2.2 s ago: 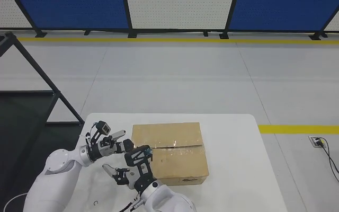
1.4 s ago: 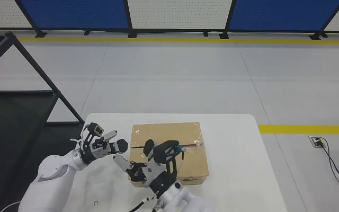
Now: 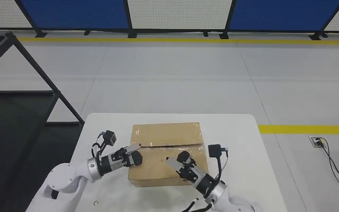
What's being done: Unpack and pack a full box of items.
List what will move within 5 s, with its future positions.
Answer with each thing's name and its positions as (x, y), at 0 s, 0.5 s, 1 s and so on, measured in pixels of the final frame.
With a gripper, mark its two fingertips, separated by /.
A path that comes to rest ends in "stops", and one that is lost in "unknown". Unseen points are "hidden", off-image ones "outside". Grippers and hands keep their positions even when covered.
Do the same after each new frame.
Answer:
robot's left gripper: (140, 157)/(139, 144) (143, 160)/(141, 146) (146, 156)/(142, 140) (148, 157)/(144, 139) (143, 157)/(137, 140) (146, 158)/(143, 142) (147, 149)/(147, 148) stops
robot's right gripper: (167, 159)/(181, 155) (170, 158)/(182, 154) (172, 157)/(183, 154) (171, 157)/(182, 154) (168, 159)/(179, 154) (169, 160)/(180, 155) (169, 159)/(179, 155) (158, 160)/(171, 155) (158, 141)/(168, 143) (160, 134)/(171, 141) (162, 134)/(172, 139)

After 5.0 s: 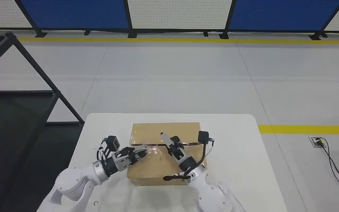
robot's left gripper: (146, 147)/(146, 146) (147, 146)/(147, 146) (147, 145)/(147, 145) (146, 146)/(143, 141) (145, 154)/(133, 133) (145, 155)/(132, 134) (138, 146)/(119, 127) (126, 137)/(99, 122) (119, 140)/(96, 126) (124, 138)/(106, 122) (119, 138)/(98, 123)
robot's right gripper: (162, 134)/(172, 139) (160, 128)/(172, 137) (162, 130)/(174, 141) (159, 133)/(171, 141) (156, 139)/(168, 145) (156, 139)/(168, 144) (153, 140)/(165, 145) (151, 143)/(164, 148) (145, 143)/(157, 147) (147, 140)/(157, 148) (137, 134)/(149, 146)

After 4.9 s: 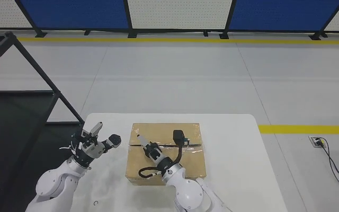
robot's left gripper: (120, 138)/(99, 122) (119, 139)/(97, 124) (118, 141)/(94, 127) (124, 144)/(111, 133) (97, 135)/(122, 137) (88, 133)/(120, 137) (96, 130)/(131, 146) (107, 129)/(137, 149) (107, 132)/(136, 152) (114, 128)/(138, 147) (124, 124)/(144, 144)
robot's right gripper: (139, 135)/(151, 147) (130, 134)/(143, 144) (123, 132)/(136, 140) (152, 137)/(158, 145) (160, 136)/(163, 144) (162, 138)/(167, 144) (161, 124)/(166, 138) (159, 128)/(165, 139) stops

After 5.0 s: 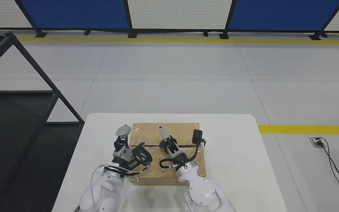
robot's left gripper: (124, 124)/(144, 144) (130, 128)/(140, 137) (132, 130)/(136, 134) (119, 128)/(139, 140) (107, 126)/(140, 141) (95, 126)/(131, 137) (67, 131)/(105, 135) (108, 121)/(137, 145) (122, 121)/(142, 147) (132, 127)/(140, 137) (135, 134)/(135, 134)

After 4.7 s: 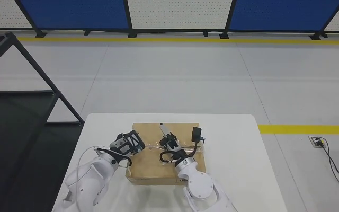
robot's left gripper: (136, 131)/(138, 133) (133, 136)/(133, 136) (131, 135)/(131, 135) (131, 135)/(131, 135) (128, 136)/(128, 136) (122, 136)/(135, 141) (106, 140)/(134, 151) (90, 142)/(120, 150) (96, 134)/(128, 148) (97, 133)/(129, 146) (89, 135)/(122, 143)
robot's right gripper: (161, 124)/(165, 139) (161, 124)/(165, 139) (161, 124)/(165, 139) (149, 125)/(155, 141) (146, 126)/(153, 142) (146, 127)/(153, 143) (146, 127)/(153, 143) (143, 127)/(151, 142) (137, 129)/(146, 144) stops

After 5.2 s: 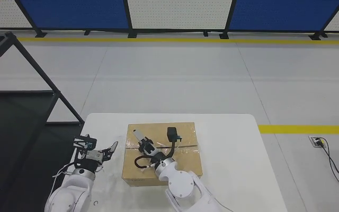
robot's left gripper: (86, 136)/(119, 143) (80, 143)/(113, 146) (80, 142)/(112, 145) (78, 142)/(110, 143) (96, 135)/(125, 145) (110, 137)/(132, 149) (104, 135)/(124, 143) (117, 138)/(117, 138) (127, 143)/(127, 143) (105, 138)/(105, 138) (102, 141)/(107, 140)
robot's right gripper: (135, 130)/(145, 145) (135, 131)/(145, 145) (136, 127)/(145, 142) (136, 127)/(145, 142) (135, 128)/(144, 143) (147, 124)/(154, 139) (154, 124)/(159, 140) (155, 124)/(159, 140) (156, 125)/(161, 140) (131, 129)/(141, 144) (121, 128)/(133, 145)

